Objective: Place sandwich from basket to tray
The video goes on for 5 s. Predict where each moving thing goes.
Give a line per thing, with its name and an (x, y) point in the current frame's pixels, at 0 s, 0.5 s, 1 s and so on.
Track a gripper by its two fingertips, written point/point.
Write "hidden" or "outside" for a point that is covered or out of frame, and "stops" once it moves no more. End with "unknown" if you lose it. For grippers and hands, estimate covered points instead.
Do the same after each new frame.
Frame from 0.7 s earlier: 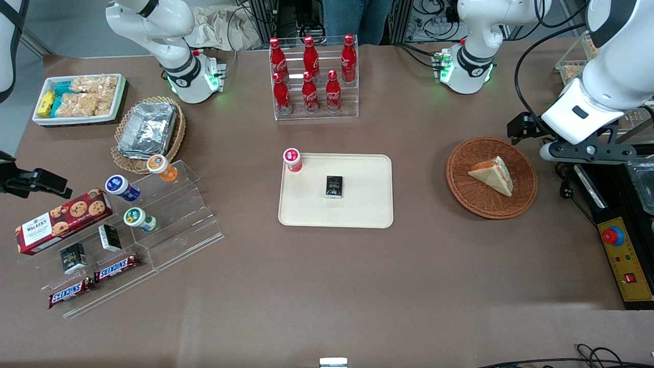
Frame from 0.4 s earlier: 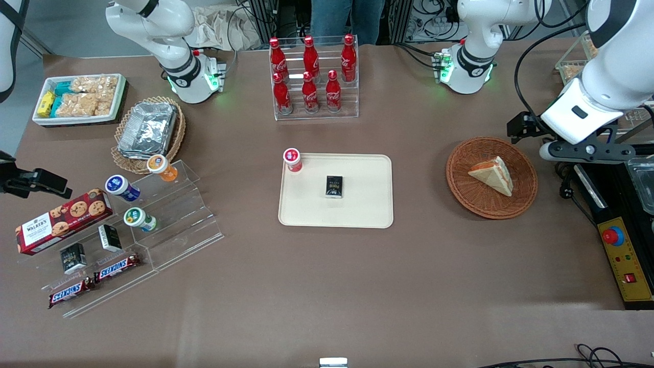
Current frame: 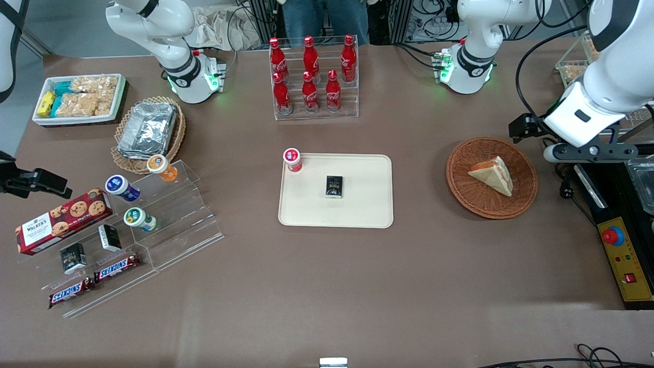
triangular wrapped sandwich: (493, 175) (493, 175) (493, 175) (493, 175) (493, 175) (493, 175) (494, 175) (495, 174) (494, 174) (453, 177) (412, 180)
gripper: (515, 139)/(557, 139) (516, 136)/(551, 127) (509, 142)/(536, 127) (490, 167)/(511, 148) (486, 168)/(505, 149) (487, 175)/(505, 156) (484, 178)/(500, 159) (485, 177)/(492, 168) (492, 167)/(498, 162) (456, 153)/(464, 151) (399, 156)/(407, 155)

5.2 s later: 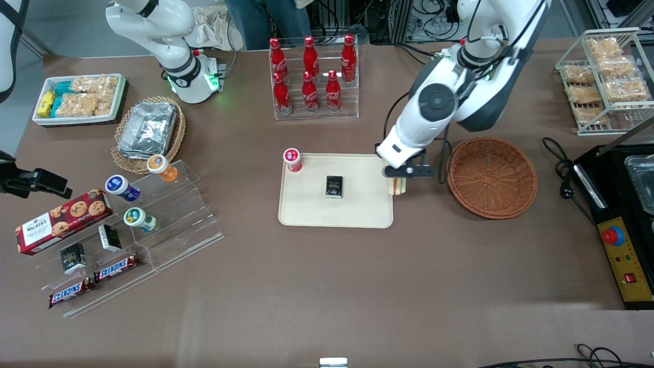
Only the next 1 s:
triangular wrapped sandwich: (396, 181) (387, 190) (380, 194)
gripper: (389, 159)/(397, 159) (382, 174)/(389, 174) (377, 174)/(388, 175)

